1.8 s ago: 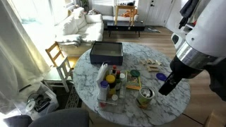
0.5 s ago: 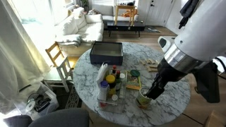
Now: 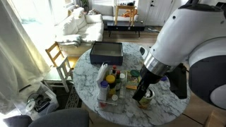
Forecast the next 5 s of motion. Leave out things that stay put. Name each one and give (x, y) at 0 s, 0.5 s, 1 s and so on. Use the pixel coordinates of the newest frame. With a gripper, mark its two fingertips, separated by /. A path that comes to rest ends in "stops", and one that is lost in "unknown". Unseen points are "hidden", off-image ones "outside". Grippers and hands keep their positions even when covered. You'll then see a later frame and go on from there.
small white-capped spice bottle: (114, 99) (114, 99) (114, 99) (114, 99) (114, 99) (114, 100) (114, 100) (114, 100) (114, 95) (114, 88) (129, 73)
gripper: (141, 84)/(135, 98) (140, 83)/(134, 97) (128, 83)/(123, 96) (121, 86)/(116, 99) (118, 87)/(113, 99) (119, 87)/(114, 99) (117, 91)/(113, 101) (116, 94)/(113, 101) (114, 95)/(112, 100) (114, 85)/(112, 90) (129, 63)/(126, 68)

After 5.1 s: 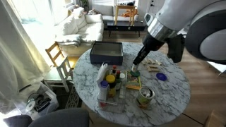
small white-capped spice bottle: (135, 67) (151, 69) (153, 74) (153, 80) (151, 84) (151, 87) (151, 87) hidden hidden hidden hidden
gripper: (137, 60)/(135, 64) (157, 62)/(153, 66) (159, 65)/(155, 68) (156, 74)/(153, 77) (153, 79)/(150, 82) (155, 80)/(150, 85) (157, 74)/(149, 80) (158, 78)/(151, 84) (156, 84)/(150, 90) (153, 90)/(150, 93) (151, 92)/(150, 93)

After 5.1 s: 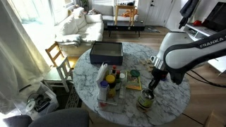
green-labelled open can: (147, 98) (142, 91) (132, 86) (122, 88) (120, 89) (118, 92) (117, 94) (116, 96) (116, 99) stops
gripper: (151, 92)/(150, 93) (147, 86)/(146, 87) (136, 77)/(135, 78) (126, 81)/(126, 82) (125, 82)/(124, 83) (121, 84)/(120, 85) (121, 88)/(120, 90) (120, 91)/(119, 92) (121, 89)/(117, 94) (121, 79)/(113, 87) (137, 65)/(128, 69)

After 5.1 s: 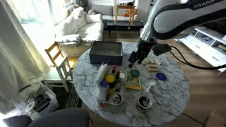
gripper: (139, 64)/(130, 68) (138, 64)/(129, 68) (142, 68)/(132, 68) (141, 74)/(131, 72) (139, 77)/(129, 72) stops

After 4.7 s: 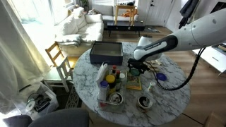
green round lid: (135, 72) (135, 72) (136, 71) hidden hidden hidden hidden (140, 57) stops
gripper: (139, 76)/(130, 72) (139, 75)/(130, 71) (140, 75)/(131, 72) (138, 74)/(131, 71) (134, 73)/(132, 72) (135, 69)/(129, 66) (139, 65)/(131, 61) (144, 59)/(136, 55) (144, 60)/(136, 57) (144, 60)/(136, 56) (152, 55)/(143, 52)

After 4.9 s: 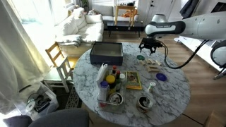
gripper: (150, 55)/(141, 52) (161, 60)/(151, 59) (169, 74)/(158, 74) (168, 81)/(157, 79) (168, 81)/(157, 78) (168, 80)/(157, 77) (168, 81)/(157, 78) (167, 81)/(157, 78) (166, 80)/(156, 77) stops

